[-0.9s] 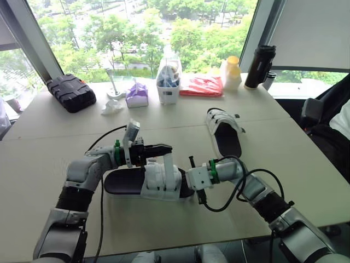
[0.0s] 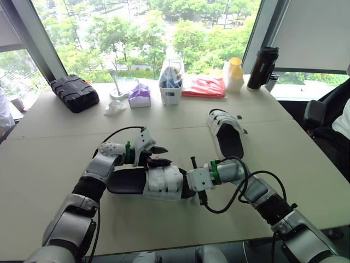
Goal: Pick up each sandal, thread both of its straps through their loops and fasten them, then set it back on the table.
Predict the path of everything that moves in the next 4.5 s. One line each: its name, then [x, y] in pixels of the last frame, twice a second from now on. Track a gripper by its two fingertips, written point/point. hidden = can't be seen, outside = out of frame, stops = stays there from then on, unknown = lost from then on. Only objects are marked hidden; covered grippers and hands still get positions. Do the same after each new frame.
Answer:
white sandal with black footbed: [153, 182] [152, 182] [156, 183] [156, 183] [150, 169] [142, 151] [132, 140] [127, 136] stops
left gripper: [168, 151]/[172, 162] [158, 139]/[166, 157] [140, 144]/[146, 168] [151, 151]/[150, 179] [153, 142]/[152, 162] [151, 129]/[152, 139] [139, 119]/[142, 124] [128, 124]/[134, 131] [123, 137]/[133, 147] [117, 151]/[132, 164]
right gripper: [170, 182]/[170, 184] [169, 182]/[169, 184] [177, 179]/[177, 181] [197, 167]/[197, 169] [201, 160]/[201, 163] [202, 155]/[202, 158] [200, 154]/[200, 156] [202, 151]/[202, 153] [208, 145]/[209, 147] [214, 139]/[215, 141]

